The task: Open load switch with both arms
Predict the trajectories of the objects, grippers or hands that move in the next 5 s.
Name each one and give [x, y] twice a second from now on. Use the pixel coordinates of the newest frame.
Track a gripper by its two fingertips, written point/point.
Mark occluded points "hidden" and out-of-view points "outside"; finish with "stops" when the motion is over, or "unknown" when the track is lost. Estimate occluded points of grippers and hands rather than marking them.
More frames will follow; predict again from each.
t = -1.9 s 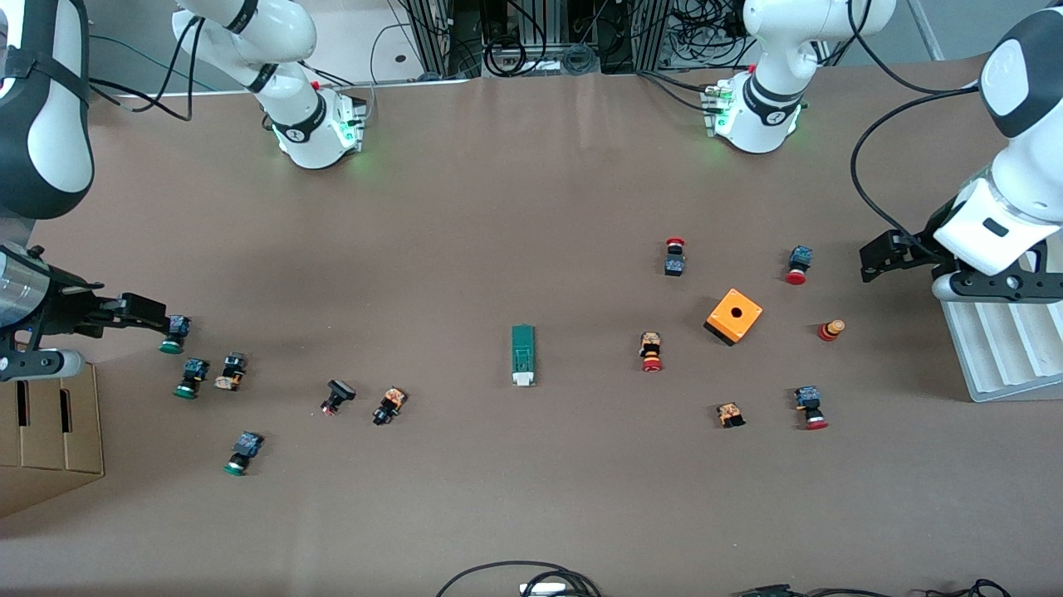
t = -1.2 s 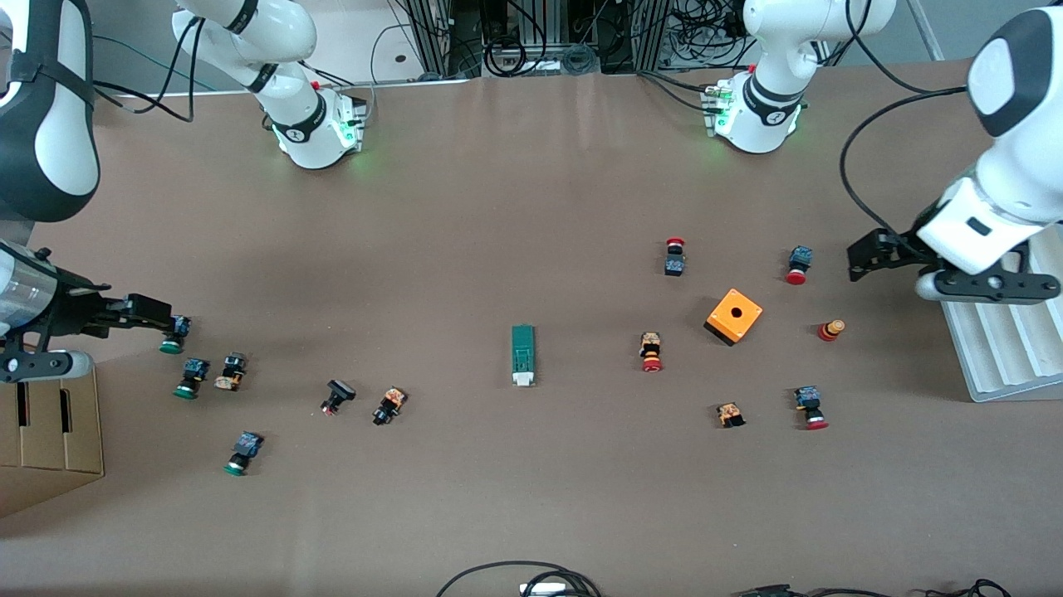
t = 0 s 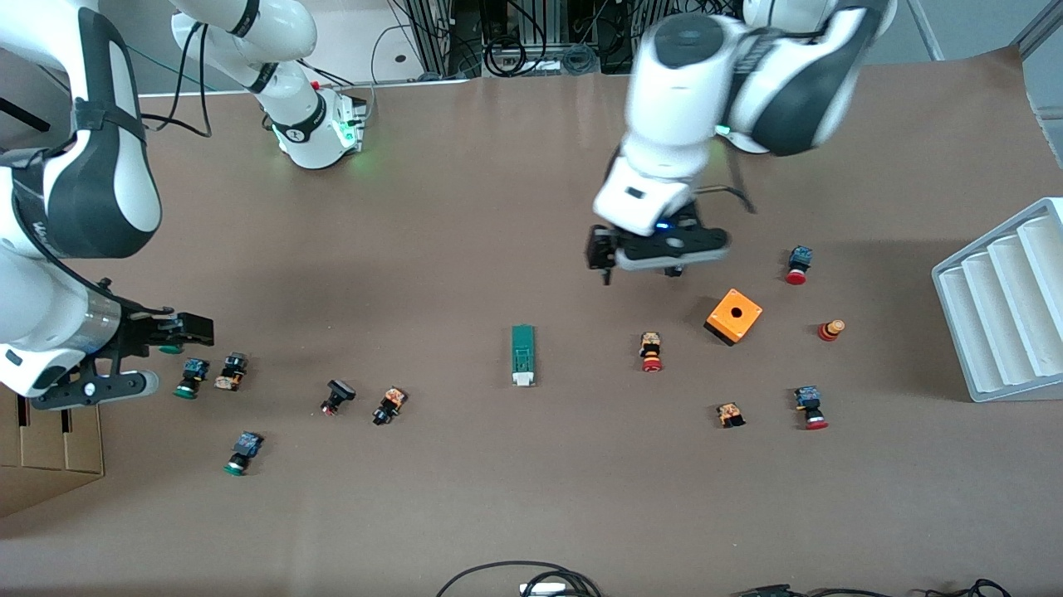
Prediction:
robot's left gripper: [609, 281]/[668, 273] [547, 286]/[601, 275] [518, 296]/[569, 284] [500, 303]/[548, 292] [491, 309]/[535, 303] [492, 315]/[535, 313] [492, 318]/[535, 315] [499, 327]/[540, 327] [504, 342]/[545, 342] [505, 345]/[540, 345] [510, 349]/[534, 348]
robot's right gripper: [149, 350]/[209, 340] [184, 372]/[242, 359] [213, 377]/[270, 361] [242, 400]/[296, 383] [275, 409]/[328, 388] [340, 427]/[387, 396] [364, 434]/[403, 394] [400, 433]/[429, 388] [430, 434]/[454, 390] [448, 432]/[466, 387] [466, 421]/[481, 377]

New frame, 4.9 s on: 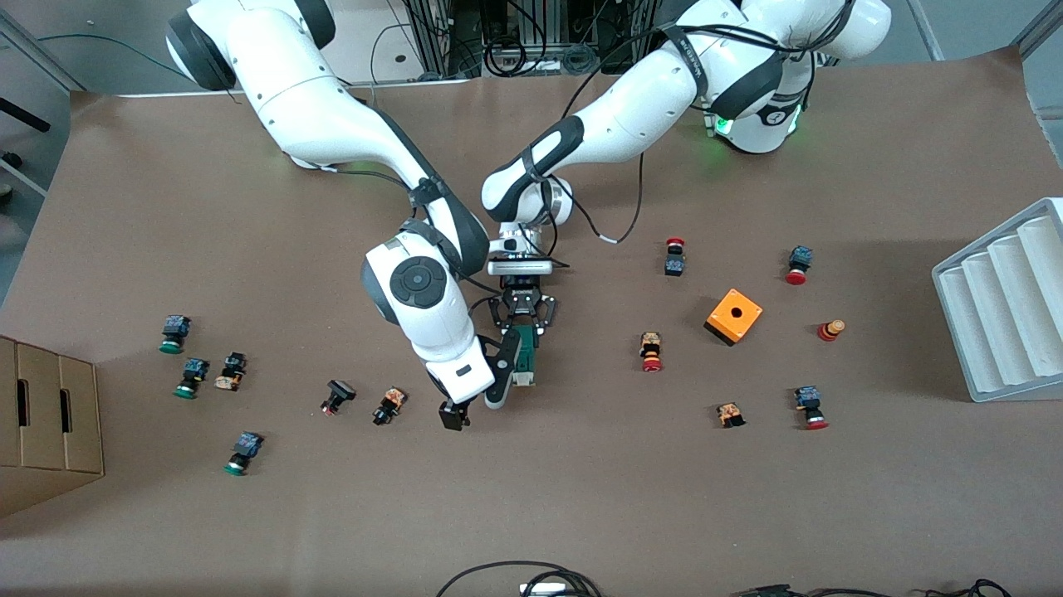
robot's right gripper: [465, 422]/[479, 378] [483, 415]/[494, 372] [498, 411]/[510, 370] [504, 414]/[516, 374] [505, 413]/[516, 373] [508, 411]/[519, 372] [508, 411]/[519, 371] [509, 403]/[517, 362] [517, 396]/[524, 355] stops

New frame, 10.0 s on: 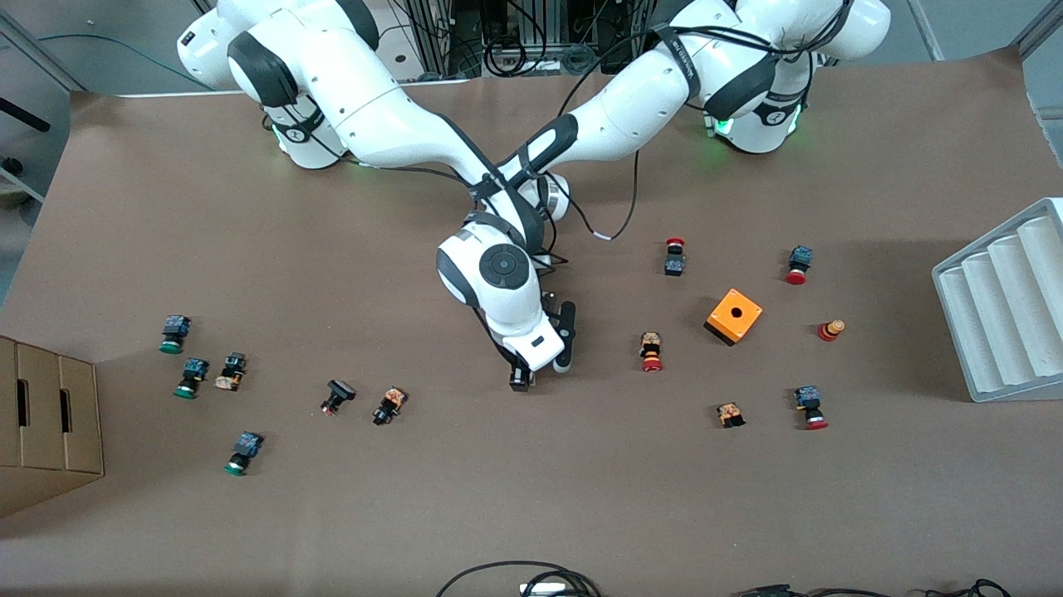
robot's right gripper: [524, 385]/[528, 357] [523, 383]/[527, 356] [518, 378]/[522, 350] [519, 376]/[523, 348] [521, 372]/[525, 344] [518, 367]/[522, 339] [518, 365]/[522, 337] [518, 362]/[522, 334] [519, 360]/[523, 332] stops

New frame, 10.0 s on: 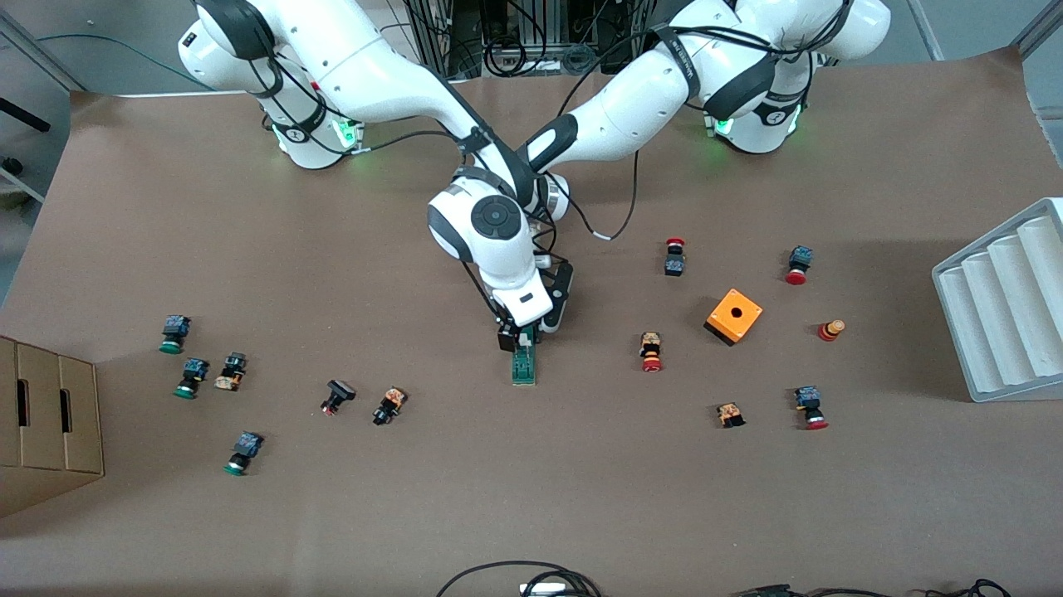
robot's left gripper: [511, 345]/[536, 344] [509, 343]/[535, 342] [509, 343]/[535, 341] [510, 337]/[536, 333] [509, 321]/[535, 315] [515, 313]/[543, 308] [512, 303]/[556, 303] [551, 295]/[602, 305] [632, 290]/[692, 300] [733, 293]/[799, 303] [821, 287]/[887, 296]
robot's right gripper: [516, 346]/[528, 307] [498, 350]/[521, 309] [448, 362]/[487, 322] [345, 376]/[396, 345] [238, 368]/[291, 354] [160, 336]/[214, 328] [124, 311]/[184, 302] [117, 312]/[177, 303] stops

